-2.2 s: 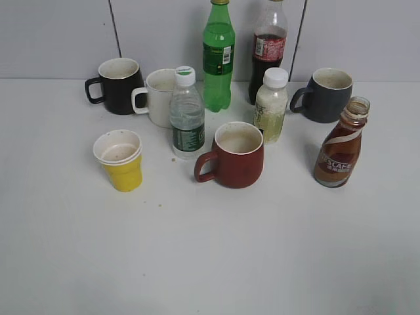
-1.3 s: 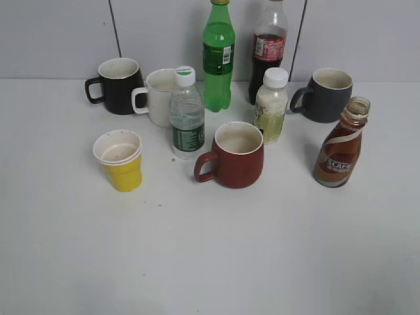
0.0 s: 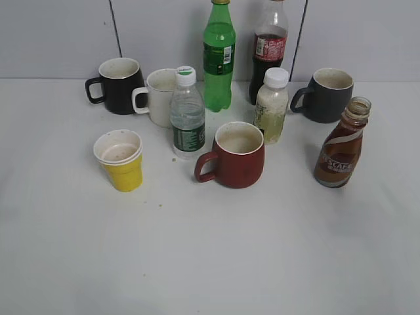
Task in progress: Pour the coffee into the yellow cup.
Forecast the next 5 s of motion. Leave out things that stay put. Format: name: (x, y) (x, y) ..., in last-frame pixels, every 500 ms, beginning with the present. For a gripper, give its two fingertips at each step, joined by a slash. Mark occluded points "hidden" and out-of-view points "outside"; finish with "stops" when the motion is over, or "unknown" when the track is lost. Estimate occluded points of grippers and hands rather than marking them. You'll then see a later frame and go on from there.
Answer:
yellow paper cup: (119, 160) (119, 160) (119, 160) (120, 159) (122, 157) (123, 156) (123, 153) (125, 148) (128, 144) (133, 132) (166, 134)
brown Nescafe coffee bottle: (341, 144) (341, 144) (341, 144) (341, 144) (341, 144) (341, 144) (341, 144) (341, 144) (341, 143) (341, 126) (327, 88)
robot's left gripper: outside (2, 64)/(19, 65) (55, 142)/(69, 147) (65, 150)/(94, 164) (98, 166)/(122, 183) (121, 154)/(142, 171) (130, 149)/(148, 164) (134, 145)/(147, 158) (143, 151)/(154, 165) (145, 131)/(157, 144) (183, 135)/(194, 152)
robot's right gripper: outside outside (358, 74)/(401, 65) (346, 149)/(386, 141) (337, 172)/(374, 164) (335, 161)/(372, 153) (331, 152)/(367, 144) (321, 156)/(356, 151) (316, 152)/(343, 148) (312, 138)/(340, 133) (297, 104)/(325, 90)

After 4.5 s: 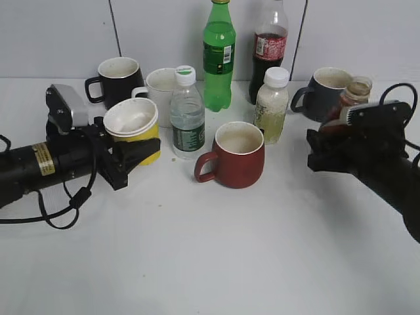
yellow paper cup: (133, 131) (167, 135) (197, 161) (202, 164) (208, 156) (212, 151) (213, 159) (216, 162) (217, 164) stops
brown Nescafe coffee bottle: (341, 125) (326, 86) (275, 97) (266, 89) (257, 81) (253, 83) (249, 87) (246, 91) (244, 93) stops
robot's left gripper: (145, 131)/(157, 144) (184, 135)/(195, 152) (210, 161)/(219, 181) (214, 167)/(223, 187) (219, 155)/(229, 175) (222, 151)/(232, 171) (222, 161)/(230, 181) (224, 162)/(232, 183) (226, 165)/(232, 186) (227, 167)/(233, 189) (227, 169)/(233, 191)
robot's right gripper: (312, 135)/(340, 130) (296, 103)/(324, 89) (252, 121)/(274, 96) (248, 107)/(263, 75) (244, 93)/(255, 58) (242, 96)/(247, 61) (242, 96)/(245, 61) (243, 95)/(244, 60) stops

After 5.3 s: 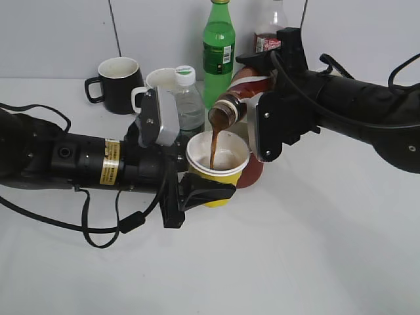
yellow paper cup: (218, 168) (218, 168) (218, 167) (217, 159) (186, 130) (147, 123) (146, 138) (145, 145) (144, 146) stops
brown Nescafe coffee bottle: (243, 95) (243, 95) (244, 89) (255, 73) (294, 43) (351, 79) (337, 97) (329, 108) (324, 116) (319, 123) (316, 128)
robot's left gripper: (227, 169)/(233, 191) (227, 169)/(233, 191) (227, 169)/(233, 191) (227, 160)/(235, 181) (198, 131)/(206, 149) (156, 123)/(168, 136) (154, 137)/(166, 148) (152, 150)/(164, 161) (148, 147)/(165, 161) (146, 146)/(167, 163) (143, 153)/(163, 170)
robot's right gripper: (244, 93)/(242, 59) (244, 91)/(242, 57) (245, 90)/(244, 55) (244, 86)/(253, 50) (277, 60)/(307, 40) (316, 96)/(346, 90) (303, 123)/(330, 116) (302, 114)/(330, 108) (302, 114)/(329, 108) (295, 133)/(321, 127) (289, 144)/(316, 137)

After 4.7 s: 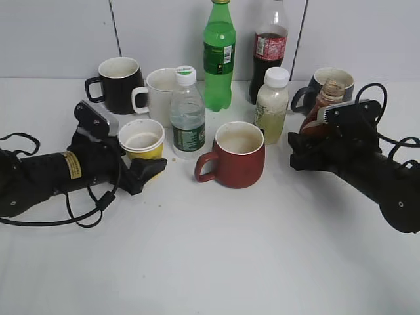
robot's left gripper: (146, 146)/(167, 163) (135, 154)/(157, 169) (118, 162)/(142, 177) (72, 147)/(103, 159) outside/(25, 137) outside outside stops
robot's right gripper: (292, 138)/(317, 132) (288, 141)/(320, 133) (294, 161)/(327, 153) (316, 171)/(350, 164) (357, 182)/(397, 172) outside outside outside stops

